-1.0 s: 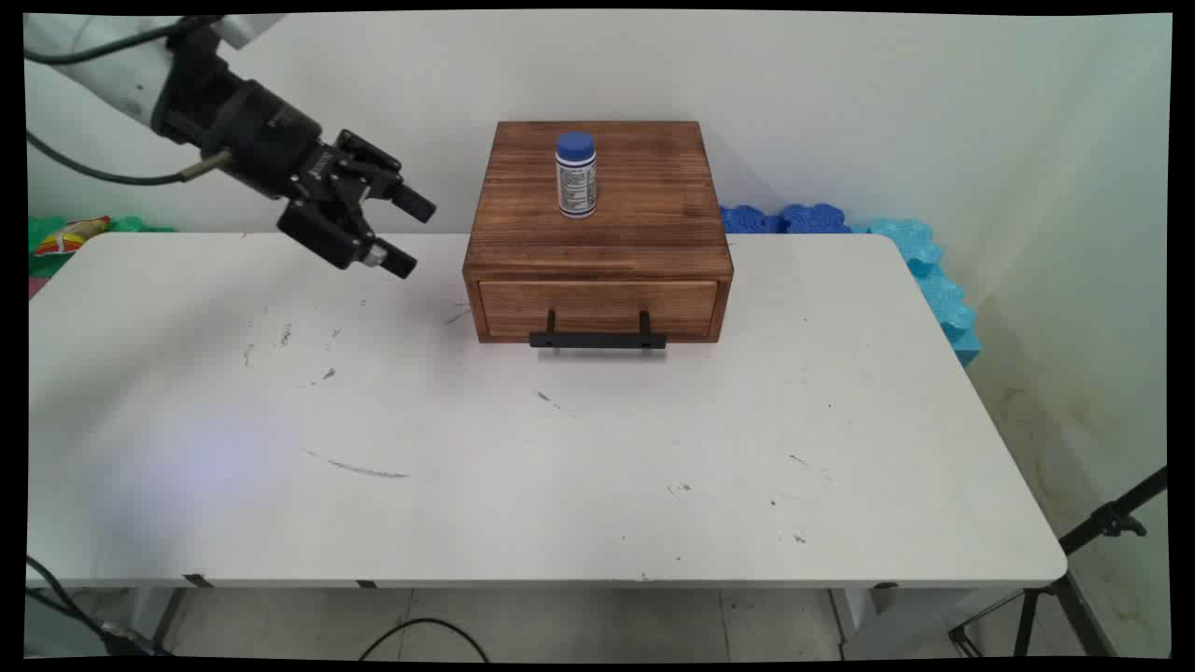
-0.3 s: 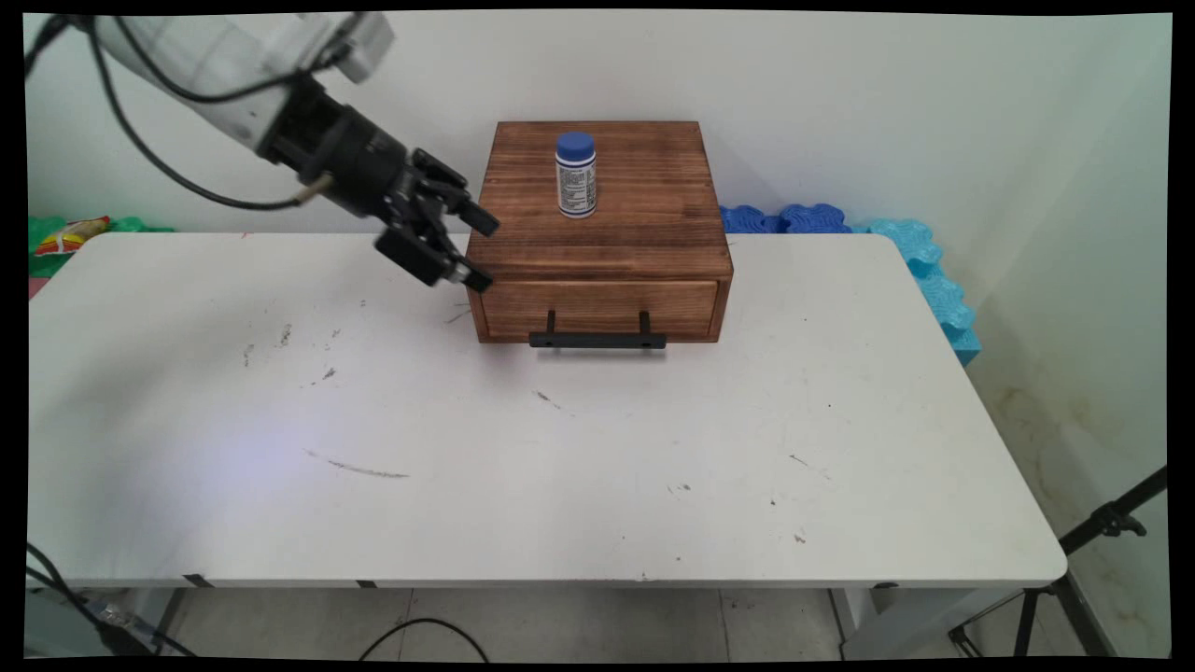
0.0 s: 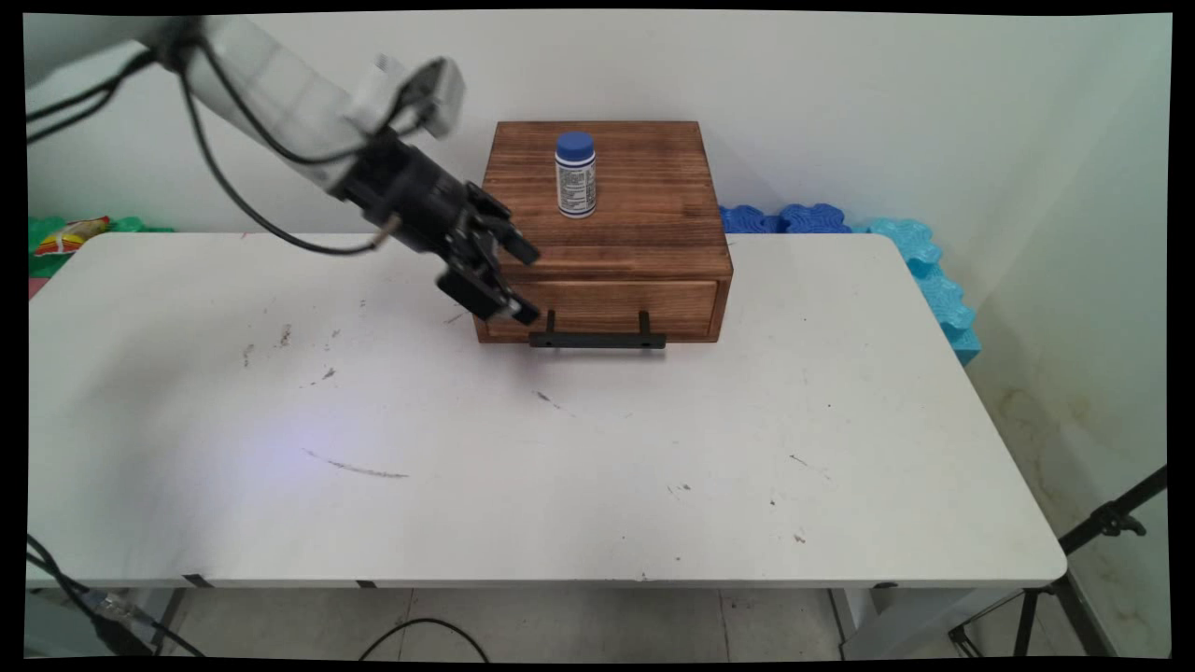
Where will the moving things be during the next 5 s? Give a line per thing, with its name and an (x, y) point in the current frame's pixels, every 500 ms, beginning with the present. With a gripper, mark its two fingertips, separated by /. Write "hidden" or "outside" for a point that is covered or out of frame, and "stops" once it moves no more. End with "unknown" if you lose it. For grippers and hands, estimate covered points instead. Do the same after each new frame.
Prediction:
wooden drawer with black handle: (597, 267) (597, 267) (597, 267) (597, 267) (597, 269) (597, 278) (597, 298) (598, 321) (600, 345) (602, 370) (603, 388)
black robot gripper: (534, 258)/(534, 315) (569, 283)/(567, 345) (584, 301)/(586, 364) (591, 321)/(595, 382) (597, 336)/(603, 399) (601, 353)/(607, 419) (599, 382)/(606, 451) (592, 415)/(598, 488) (585, 449)/(590, 526) (582, 486)/(588, 568) (581, 511)/(586, 599)

